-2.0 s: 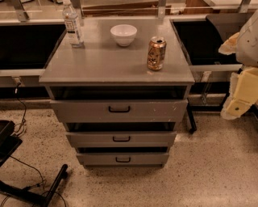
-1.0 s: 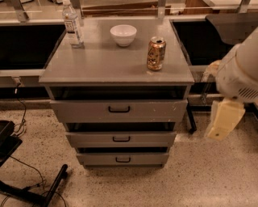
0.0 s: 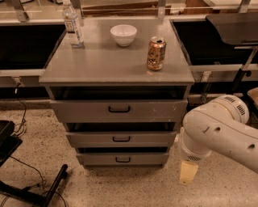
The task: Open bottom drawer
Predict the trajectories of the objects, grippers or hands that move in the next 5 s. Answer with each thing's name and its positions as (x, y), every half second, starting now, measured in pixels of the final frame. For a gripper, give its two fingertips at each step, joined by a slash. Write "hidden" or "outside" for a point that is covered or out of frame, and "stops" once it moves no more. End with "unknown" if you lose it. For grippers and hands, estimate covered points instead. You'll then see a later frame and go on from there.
robot gripper with yellow fingers: (184, 183)/(181, 131) (182, 183)/(180, 131) (171, 187)/(169, 140) (159, 191)/(158, 152) (152, 190)/(152, 155) (147, 190)/(148, 158) (144, 191)/(146, 161) (143, 187)/(144, 159) (142, 180)/(143, 154) stops

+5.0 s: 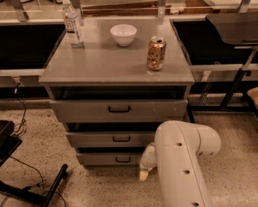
grey drawer with black handle: (123, 157) (123, 159) (123, 161) (123, 162) (123, 164) (123, 165) (123, 167) stops
robot gripper with yellow fingers: (142, 180)/(144, 155) (145, 176)/(146, 159) (147, 171)/(147, 165) (147, 172)/(147, 166) (149, 174)/(148, 169) (151, 176)/(150, 171) (153, 178)/(153, 174) (154, 180)/(154, 177) (154, 183)/(154, 174) (153, 187)/(154, 172) (153, 192)/(154, 173)

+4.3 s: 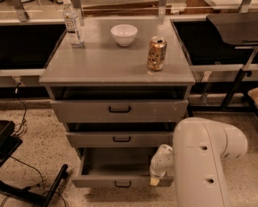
grey drawer with black handle: (123, 169) (123, 169) (123, 169) (123, 169) (123, 172) (123, 175) (123, 177) (123, 179) (123, 180) stops
robot gripper with yellow fingers: (154, 185)/(154, 172) (153, 191)/(154, 173) (153, 196)/(154, 173) (154, 201)/(155, 177) (157, 199)/(157, 184) (158, 199)/(158, 190) (160, 200)/(159, 194) (161, 202)/(161, 197) (163, 204)/(162, 199) (164, 205)/(164, 201) (165, 205)/(164, 201)

